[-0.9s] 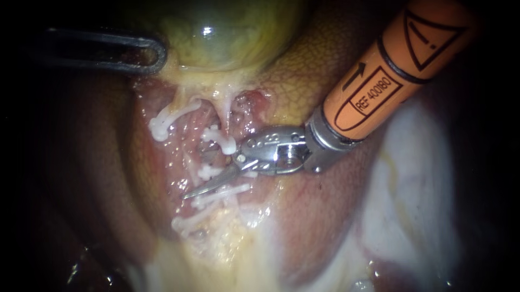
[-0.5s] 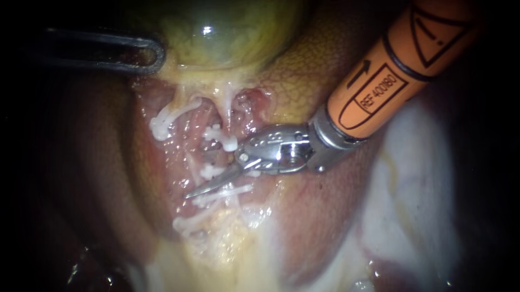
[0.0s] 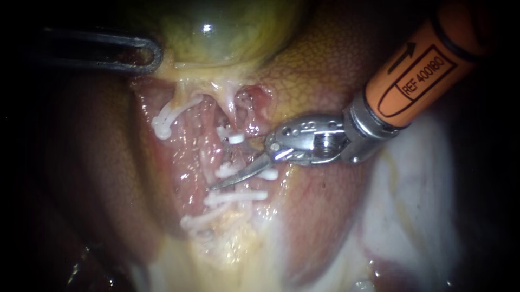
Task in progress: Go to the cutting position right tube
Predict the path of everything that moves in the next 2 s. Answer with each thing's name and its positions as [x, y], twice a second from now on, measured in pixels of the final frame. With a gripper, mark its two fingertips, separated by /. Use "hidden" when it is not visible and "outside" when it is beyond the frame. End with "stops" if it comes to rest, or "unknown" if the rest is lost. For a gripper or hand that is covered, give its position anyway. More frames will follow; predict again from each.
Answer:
right gripper: [208, 189]/[223, 149] [227, 192]/[221, 152] [233, 193]/[218, 152] [225, 196]/[204, 153] [199, 200]/[171, 157]

